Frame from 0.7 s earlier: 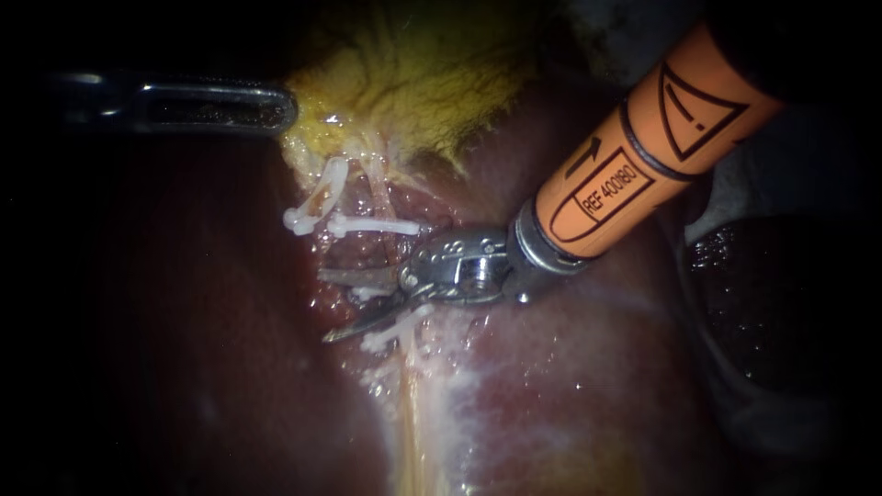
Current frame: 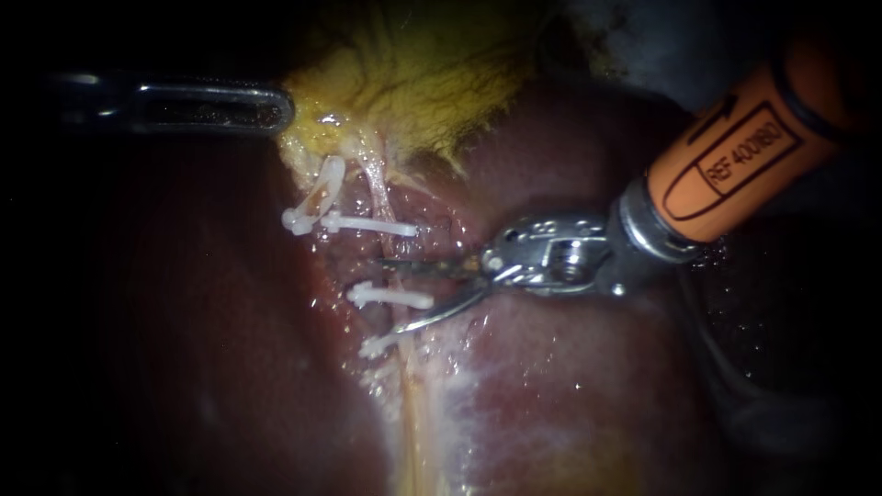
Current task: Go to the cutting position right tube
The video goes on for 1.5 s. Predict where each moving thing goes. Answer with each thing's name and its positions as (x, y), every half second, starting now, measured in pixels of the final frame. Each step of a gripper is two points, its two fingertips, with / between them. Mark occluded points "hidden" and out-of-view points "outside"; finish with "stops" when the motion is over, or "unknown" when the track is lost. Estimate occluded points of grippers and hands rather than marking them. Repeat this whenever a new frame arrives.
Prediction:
pale tube with white clips: (397, 287) (397, 287) (395, 287) (379, 287)
right gripper: (373, 260)/(393, 332) (398, 241)/(409, 300) (357, 252)/(371, 300) (309, 258)/(324, 304)

